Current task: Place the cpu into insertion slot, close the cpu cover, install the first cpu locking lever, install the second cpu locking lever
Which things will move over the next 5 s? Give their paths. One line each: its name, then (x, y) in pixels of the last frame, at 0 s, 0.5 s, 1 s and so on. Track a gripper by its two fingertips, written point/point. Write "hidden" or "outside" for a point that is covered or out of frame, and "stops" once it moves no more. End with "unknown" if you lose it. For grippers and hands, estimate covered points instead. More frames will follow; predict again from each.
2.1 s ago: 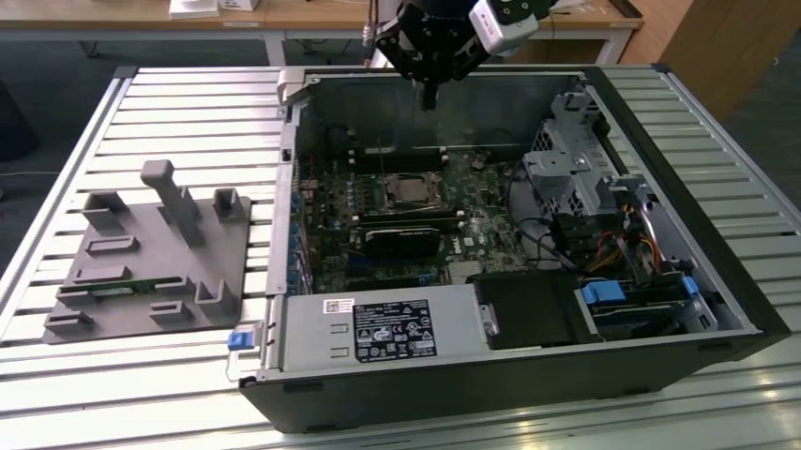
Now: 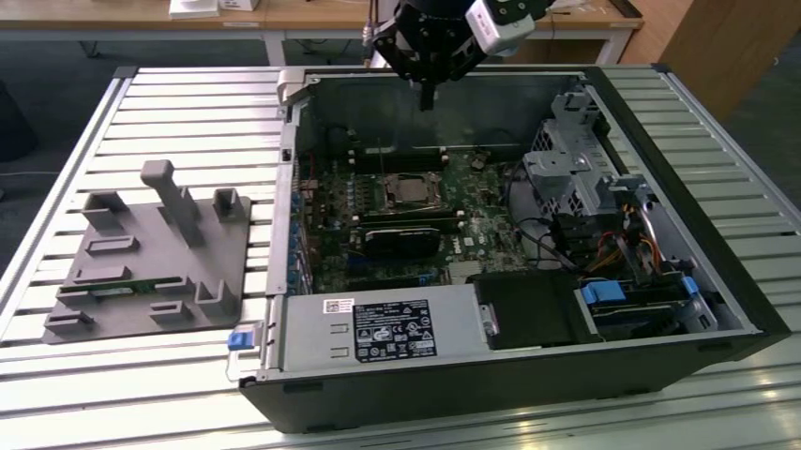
gripper: (423, 113)/(423, 113) (421, 114)/(420, 114) (421, 116)/(421, 116) (422, 119)/(422, 119) (423, 122)/(423, 122) (424, 125)/(423, 125) (425, 131)/(424, 131) (425, 135)/(425, 135) stops

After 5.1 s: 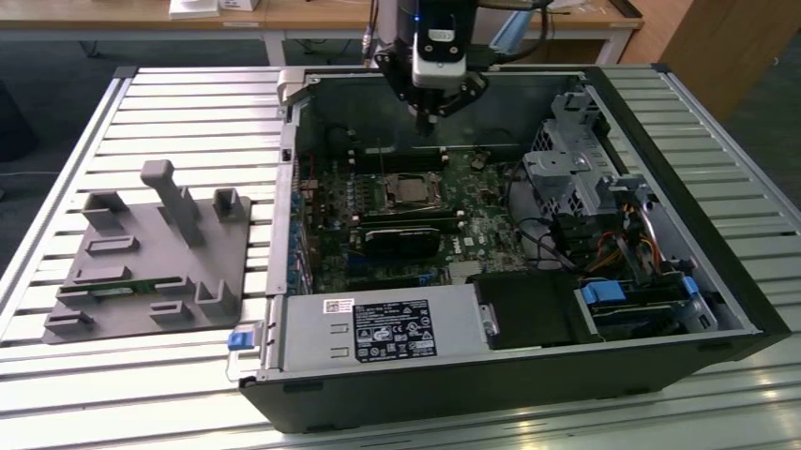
gripper: (424, 142)/(424, 142) (423, 142)/(422, 142) (418, 144)/(418, 144) (417, 148)/(417, 148) (417, 153)/(416, 152) (416, 155)/(416, 155) (416, 156)/(416, 156) (416, 159)/(416, 159) stops

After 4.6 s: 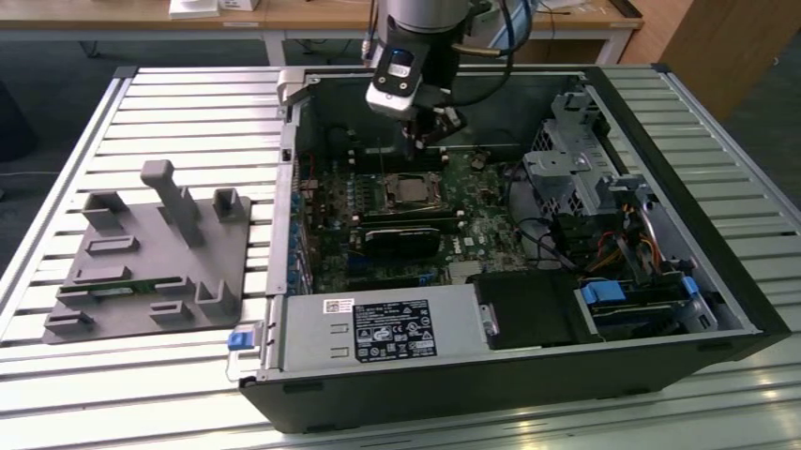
gripper: (416, 164)/(416, 164) (416, 166)/(416, 166) (414, 168)/(414, 168) (413, 173)/(413, 173) (412, 176)/(412, 175) (411, 175)/(411, 175) (410, 179)/(410, 179) stops

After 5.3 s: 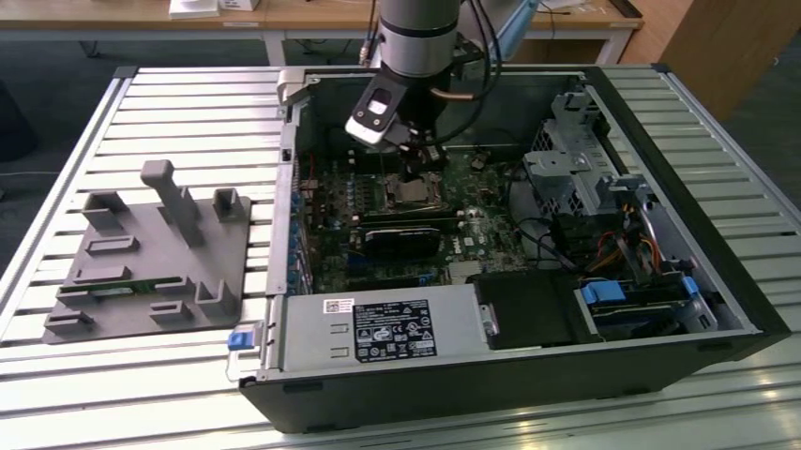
metal CPU socket cover: (428, 186) (428, 186) (428, 186) (428, 186) (426, 186) (424, 186) (420, 186) (417, 187) stops
gripper: (410, 187)/(409, 186) (410, 188)/(410, 188) (409, 189)/(408, 189) (409, 191)/(408, 191) (407, 193)/(407, 193) (404, 195)/(404, 194) (400, 196)/(400, 196) (398, 199)/(398, 198) stops

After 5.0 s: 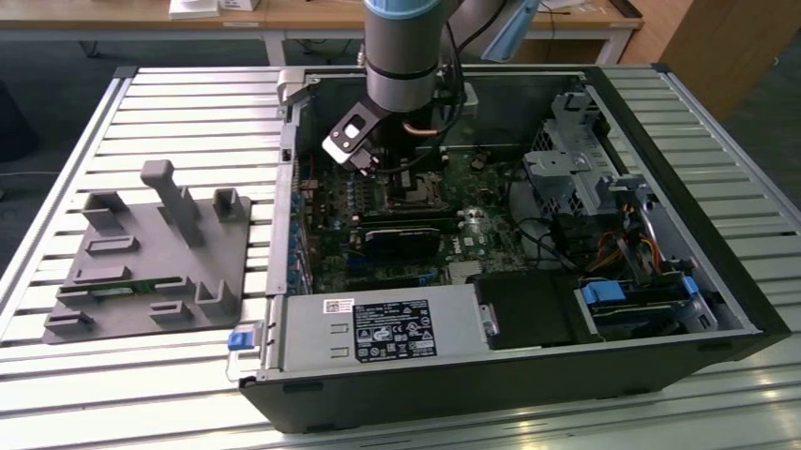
gripper: (397, 204)/(397, 204) (397, 204)/(397, 204) (397, 204)/(397, 203) (397, 202)/(397, 202) (398, 198)/(398, 198) (402, 198)/(402, 198) (403, 198)/(403, 198) (403, 198)/(403, 197) (404, 197)/(403, 197) (404, 194)/(404, 194) (404, 189)/(404, 188)

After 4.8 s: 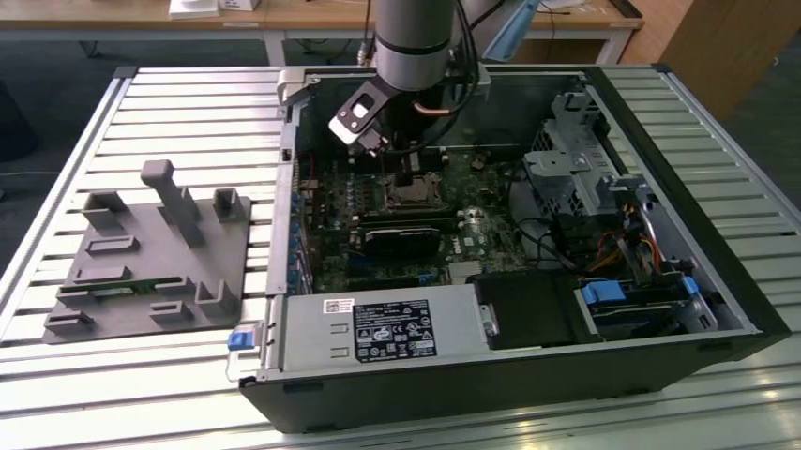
gripper: (404, 191)/(404, 191) (405, 184)/(404, 184) (405, 175)/(405, 175) (406, 167)/(406, 166) stops

